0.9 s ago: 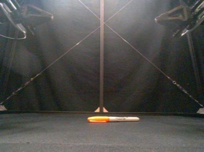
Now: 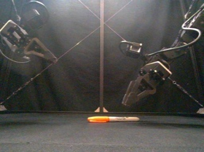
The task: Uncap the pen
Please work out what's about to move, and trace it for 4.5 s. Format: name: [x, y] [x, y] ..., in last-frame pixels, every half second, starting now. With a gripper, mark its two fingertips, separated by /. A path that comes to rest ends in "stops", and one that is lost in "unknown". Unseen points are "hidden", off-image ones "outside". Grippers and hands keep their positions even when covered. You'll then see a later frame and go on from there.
orange pen cap: [98, 119] [93, 109] [87, 99] [81, 89] [73, 88] [66, 86] [64, 85] stops
gray marker pen with orange tip: [117, 119] [112, 110] [107, 100] [101, 90] [114, 90] [124, 88] [127, 87] stops
robot's left gripper: [51, 60]/[45, 54] [54, 59]/[48, 51] [74, 75]/[70, 67] [78, 87]/[76, 82] [70, 87]/[69, 85] [62, 82]/[59, 79] stops
robot's right gripper: [126, 98]/[121, 98] [124, 109]/[122, 108] [109, 87]/[108, 88] [108, 81]/[107, 81] [121, 84]/[120, 85] [133, 80]/[131, 81] stops

